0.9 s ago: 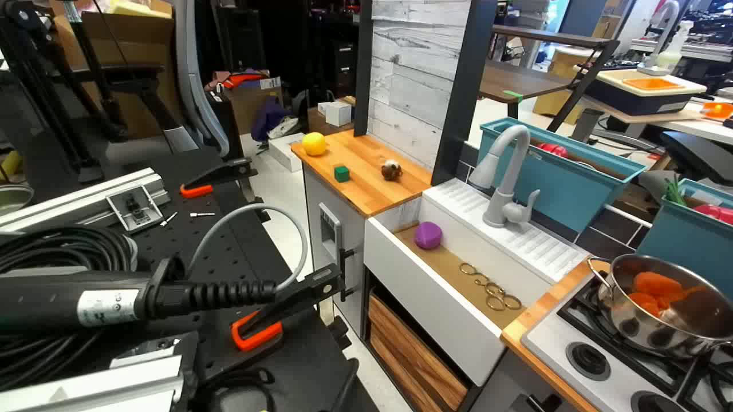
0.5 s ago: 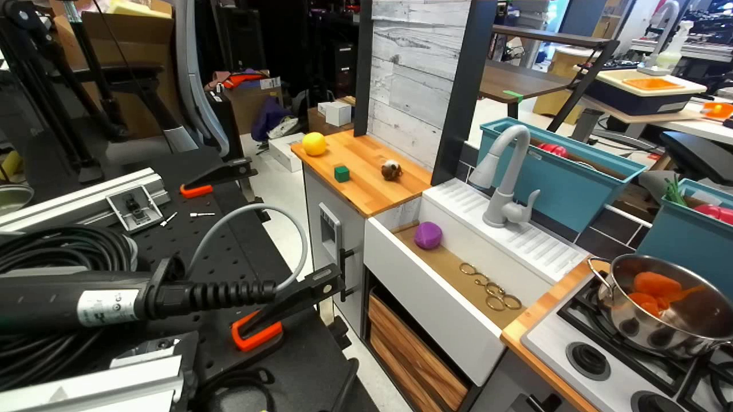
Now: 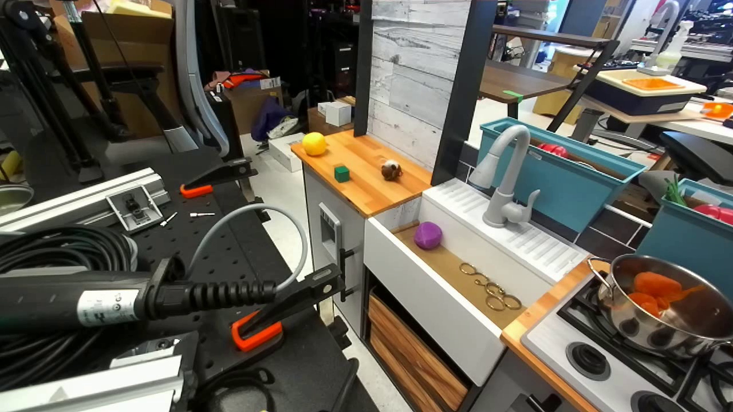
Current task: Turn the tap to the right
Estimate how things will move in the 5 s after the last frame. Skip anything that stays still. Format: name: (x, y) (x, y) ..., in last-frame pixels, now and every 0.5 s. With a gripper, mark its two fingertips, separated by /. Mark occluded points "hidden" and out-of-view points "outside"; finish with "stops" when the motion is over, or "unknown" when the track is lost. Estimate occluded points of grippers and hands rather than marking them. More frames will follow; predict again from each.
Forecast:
grey toy faucet: (503, 171) (503, 171) (503, 171) (503, 171) (503, 171) (503, 171) (505, 171) (512, 174) (518, 175) stops
gripper: outside outside (456, 126)/(408, 124) (458, 183)/(429, 169) (484, 184)/(462, 170) (488, 187)/(476, 180) (497, 191)/(482, 186) (534, 203)/(510, 197) (557, 208)/(530, 202) (567, 209)/(536, 204) (622, 256)/(543, 244)

